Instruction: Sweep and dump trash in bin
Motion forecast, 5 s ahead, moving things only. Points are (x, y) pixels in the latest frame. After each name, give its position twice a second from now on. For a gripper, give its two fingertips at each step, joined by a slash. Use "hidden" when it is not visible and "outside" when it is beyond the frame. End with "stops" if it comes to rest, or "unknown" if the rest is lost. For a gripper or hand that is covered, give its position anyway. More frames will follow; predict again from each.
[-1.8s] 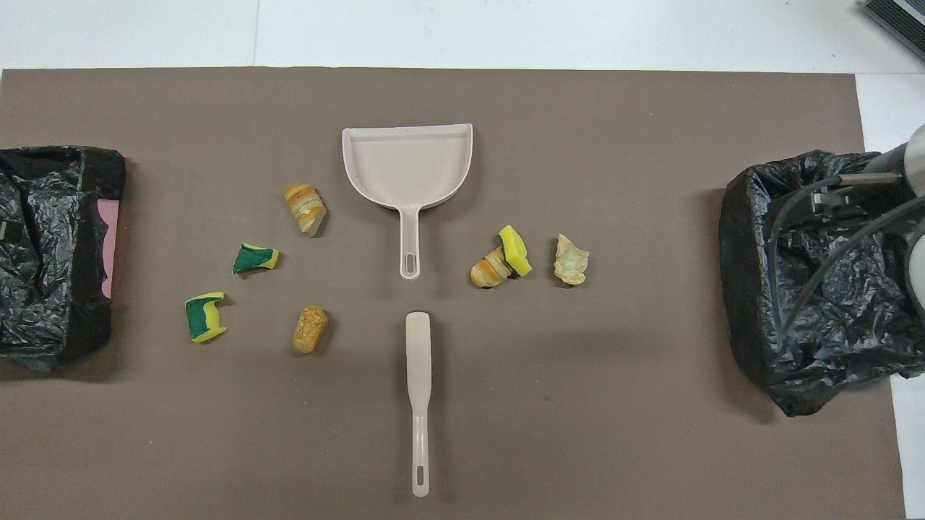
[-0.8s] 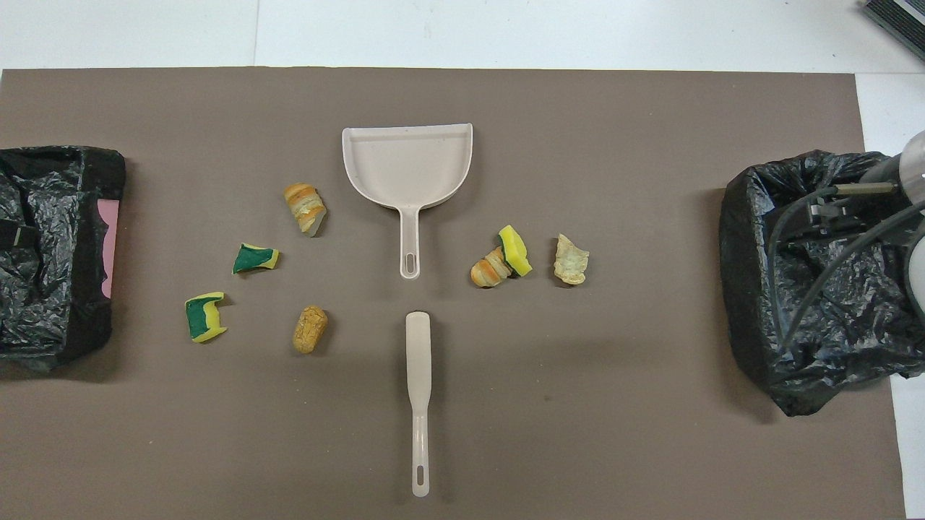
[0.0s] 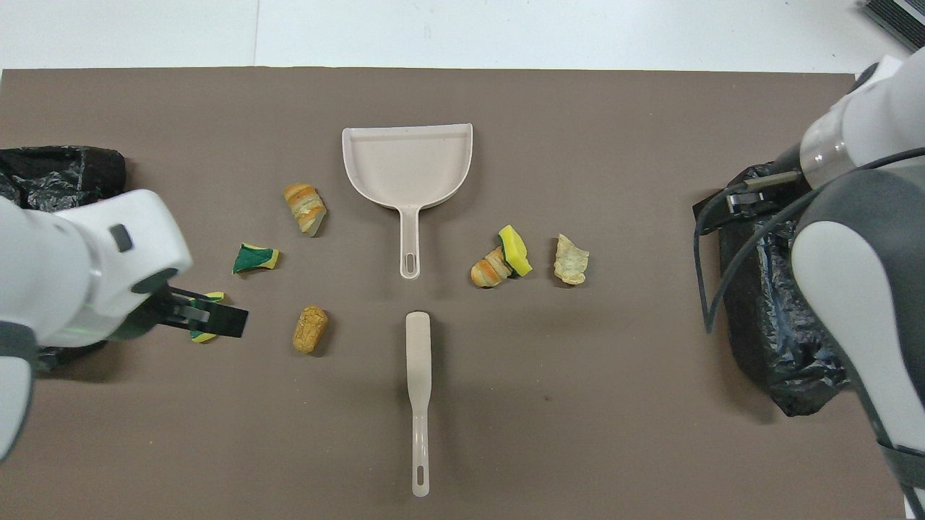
beige dustpan: (408, 179) (408, 179) (408, 179) (408, 179) (408, 180) (408, 165) (429, 148) (445, 149) (431, 225) (422, 271) (413, 280)
beige hand brush: (419, 399) (419, 399) (419, 399) (419, 399) (419, 399) (421, 401) (358, 365) (266, 320) (178, 314) (154, 330) (200, 345)
notched green-yellow sponge piece: (205, 316) (205, 316) (205, 316) (205, 316) (205, 316) (205, 316) (205, 316) (205, 316) (205, 316) (205, 316) (233, 314)
robot's left gripper: (236, 319)/(163, 300) (363, 379)/(297, 364) (418, 425)/(359, 410) (442, 450)/(387, 436) (441, 450)/(395, 441) (425, 443)/(409, 440) (385, 413)/(369, 410) (278, 366)/(260, 367) (176, 351)/(157, 355) (164, 377)/(146, 380) (209, 387)/(191, 390)
robot's right gripper: (772, 214)/(701, 225) (641, 204)/(580, 221) (519, 216)/(462, 233) (434, 225)/(381, 233) (423, 236)/(384, 243) (417, 230)/(398, 231) (447, 202)/(427, 206) (512, 190)/(497, 205) (511, 221)/(507, 240) (485, 256)/(486, 275) (484, 262)/(485, 281)

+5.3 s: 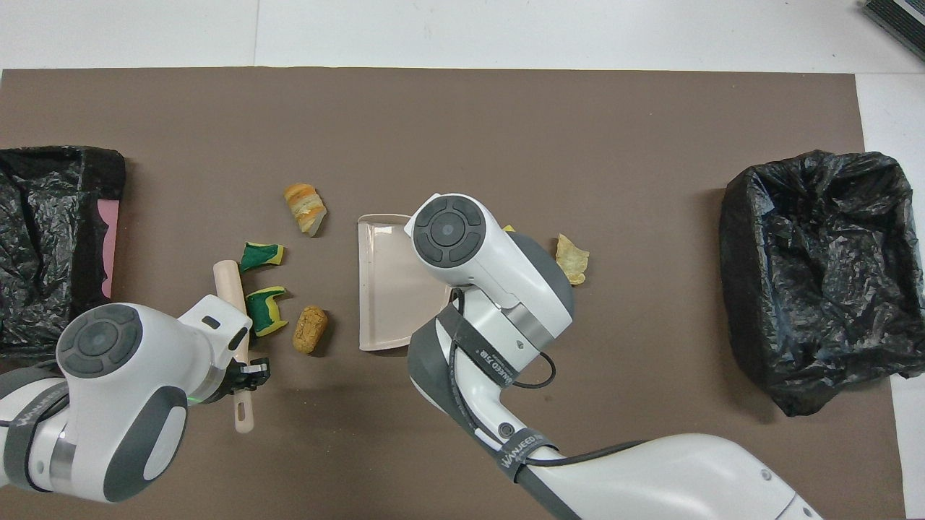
beige hand brush: (234, 342) (287, 328) (341, 314) (355, 291) (285, 256) (252, 217) (270, 223) (314, 258) (337, 286) (309, 315) (304, 352)
striped croissant piece: (305, 208) (310, 199) (315, 189) (315, 189) (315, 189) (315, 189) (329, 202) (376, 238) (406, 257) (401, 266) (393, 274)
small green-yellow sponge piece: (260, 256) (296, 238) (332, 221) (345, 208) (345, 211) (345, 211) (358, 224) (401, 263) (428, 281) (426, 286) (419, 295)
notched green-yellow sponge piece: (266, 311) (318, 296) (371, 282) (393, 276) (397, 276) (400, 275) (406, 275) (415, 289) (425, 308) (427, 316) (422, 324)
brown nugget: (309, 329) hidden hidden hidden (345, 322) stops
robot's left gripper: (252, 381)/(236, 385) (299, 375)/(284, 381) (361, 352)/(346, 356) (373, 337)/(357, 339) (288, 307)/(272, 307) (231, 253)/(216, 250) (248, 267)/(236, 260) (294, 310)/(283, 301) (328, 325)/(313, 319) (317, 353)/(300, 357) (324, 391)/(309, 396)
robot's right gripper: (483, 263)/(484, 282) (481, 264)/(482, 283) (481, 264)/(482, 283) (483, 264)/(484, 282) (487, 264)/(488, 283) (492, 269)/(491, 287) (495, 275)/(492, 294) (495, 276)/(492, 295) (499, 272)/(497, 291) (488, 263)/(490, 282) (485, 271)/(488, 290)

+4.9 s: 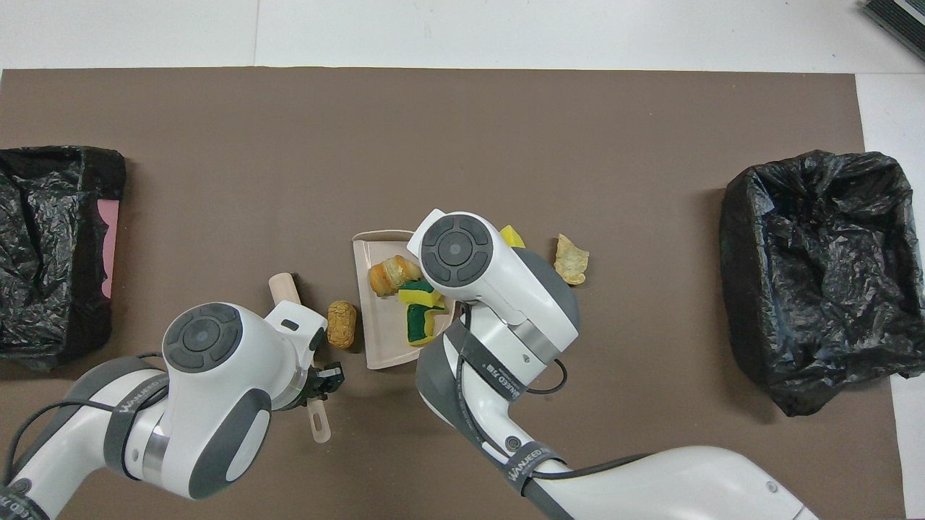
beige dustpan: (412, 295) (412, 295) (418, 283) (455, 260) (529, 224) (620, 202) (703, 198) (799, 214) (885, 246) (920, 272) (924, 282)
beige hand brush: (299, 352) (345, 351) (363, 348) (357, 365) (380, 423) (384, 445) stops
striped croissant piece: (393, 274) (393, 274) (399, 264) (439, 240) (513, 202) (601, 181) (682, 176) (775, 190) (858, 220) (866, 239) (860, 246)
small green-yellow sponge piece: (419, 295) (419, 295) (428, 280) (468, 256) (543, 222) (631, 203) (715, 199) (812, 214) (896, 242) (908, 257) (863, 280)
notched green-yellow sponge piece: (422, 324) (421, 324) (429, 311) (468, 287) (542, 254) (630, 233) (714, 231) (811, 247) (896, 275) (921, 298) (922, 305)
brown nugget: (341, 324) (385, 325) (402, 315) (439, 293) (513, 258) (602, 237) (684, 235) (779, 252) (861, 280) (847, 308) (806, 312)
robot's left gripper: (323, 391)/(307, 396) (363, 391)/(347, 394) (382, 388)/(366, 391) (371, 398)/(355, 401) (395, 472)/(379, 475) (402, 491)/(385, 494) (402, 482)/(373, 486) (398, 405)/(339, 407) (309, 318)/(240, 313) (205, 271)/(127, 257) (170, 249)/(90, 235)
robot's right gripper: (485, 270)/(487, 289) (486, 273)/(489, 291) (492, 267)/(493, 285) (533, 245)/(534, 264) (614, 209)/(615, 229) (708, 188)/(709, 207) (780, 185)/(782, 205) (919, 197)/(922, 219) outside outside outside

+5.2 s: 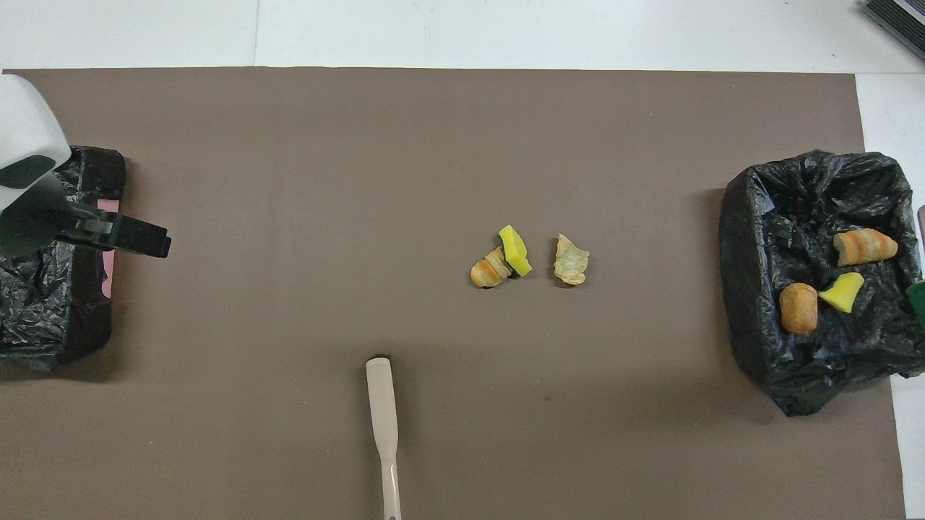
beige dustpan: (924, 282) hidden (861, 263) (721, 237) (581, 211) (500, 198) (429, 220) (402, 232) stops
notched green-yellow sponge piece: (924, 305) hidden hidden hidden (870, 325) stops
robot's left gripper: (161, 245)/(81, 231) (132, 238)/(50, 227) (132, 238)/(50, 227) (132, 238)/(50, 227) (132, 238)/(50, 227) (132, 238)/(50, 227) (132, 238)/(50, 227) (120, 237)/(38, 228) (135, 217)/(54, 207) (256, 216)/(189, 205) (327, 226)/(263, 218)
robot's right gripper: outside outside outside (806, 238)/(802, 261) (650, 250)/(638, 267) (551, 269)/(533, 277) (442, 289)/(422, 291) (415, 294)/(388, 294) (436, 309)/(379, 312) (402, 411)/(344, 419) (414, 483)/(370, 489)

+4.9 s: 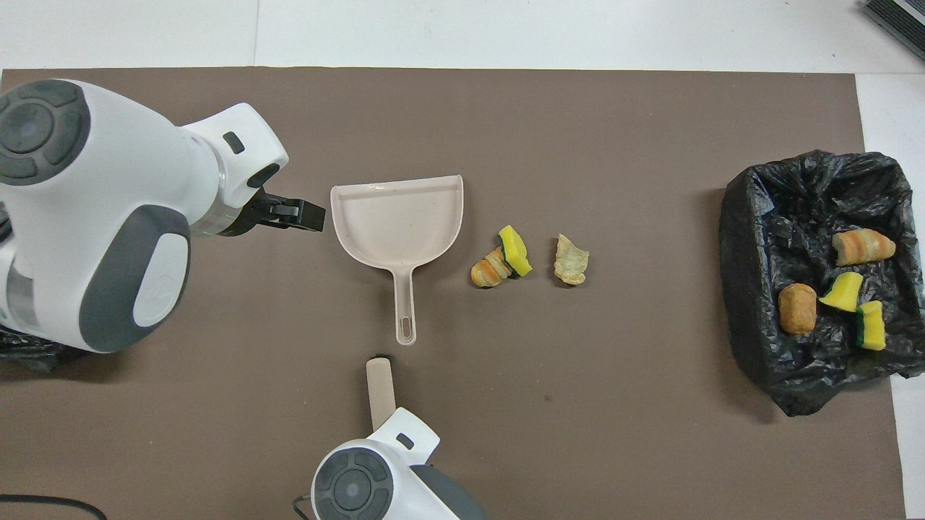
beige dustpan: (399, 235) (399, 235) (399, 235) (399, 235) (382, 208) (360, 184) (361, 183) (377, 210) (379, 232) (380, 249) (378, 254)
beige hand brush: (384, 445) (384, 445) (388, 444) (396, 441) (439, 427) (508, 376) (551, 343) (615, 298) (589, 302) (527, 308) (464, 306)
small striped croissant piece: (490, 269) (490, 269) (490, 269) (490, 269) (490, 269) (490, 269) (490, 269) (490, 269) (480, 269) (446, 270) (401, 278)
yellow sponge piece with green backing: (515, 250) (515, 250) (515, 250) (515, 250) (515, 250) (515, 250) (515, 250) (515, 250) (505, 250) (472, 253) (429, 249)
pale crumpled food scrap: (571, 260) (571, 260) (571, 260) (571, 260) (571, 260) (571, 260) (571, 260) (571, 260) (554, 263) (498, 273) (448, 278)
robot's left gripper: (312, 221)/(247, 212) (397, 261)/(338, 255) (429, 305)/(375, 300) (413, 308)/(388, 307) (385, 278)/(367, 277) (341, 259)/(323, 254) (317, 267)/(302, 256) (309, 271)/(299, 255) (295, 269)/(288, 252) (297, 287)/(291, 269) (292, 290)/(287, 272)
robot's right gripper: (410, 474)/(362, 482) (409, 492)/(371, 494) (404, 487)/(372, 488) (411, 483)/(396, 483) (448, 475)/(432, 473) (522, 416)/(505, 416) (608, 345)/(592, 346) (645, 320)/(630, 322) (605, 333)/(591, 336) (543, 342)/(529, 344) (478, 338)/(464, 340)

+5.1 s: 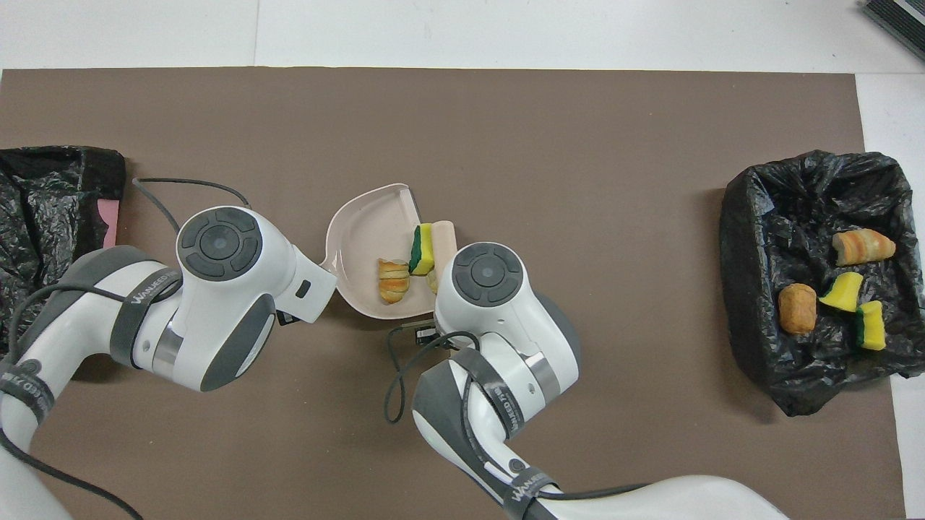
beige dustpan: (377, 254) (376, 255) (359, 261) (337, 257) (307, 253) (178, 242) (12, 230) (0, 263) hidden hidden hidden
beige hand brush: (451, 305) (432, 304) (424, 295) (455, 297) (443, 317) (410, 393) (422, 412) stops
small striped croissant piece: (392, 280) (382, 285) (346, 293) (321, 288) (291, 283) (166, 279) (7, 276) hidden (0, 313) stops
yellow sponge piece with green backing: (421, 248) (401, 246) (336, 245) (314, 239) (282, 233) (158, 224) hidden hidden hidden hidden (35, 324)
pale crumpled food scrap: (438, 279) (418, 277) (382, 268) (359, 264) (329, 260) (202, 247) (20, 236) (2, 263) (7, 277) stops
robot's left gripper: (292, 290)/(287, 272) (288, 289)/(284, 271) (269, 285)/(267, 266) (235, 272)/(234, 253) (116, 274)/(114, 253) outside outside outside outside outside outside
robot's right gripper: (464, 340)/(449, 342) (414, 338)/(400, 339) (446, 330)/(431, 332) (474, 335)/(459, 338) (437, 410)/(422, 412) (420, 447)/(405, 448) (435, 436)/(391, 438) (474, 371)/(414, 372) (557, 293)/(494, 291) (659, 231)/(595, 235) (748, 214)/(679, 219)

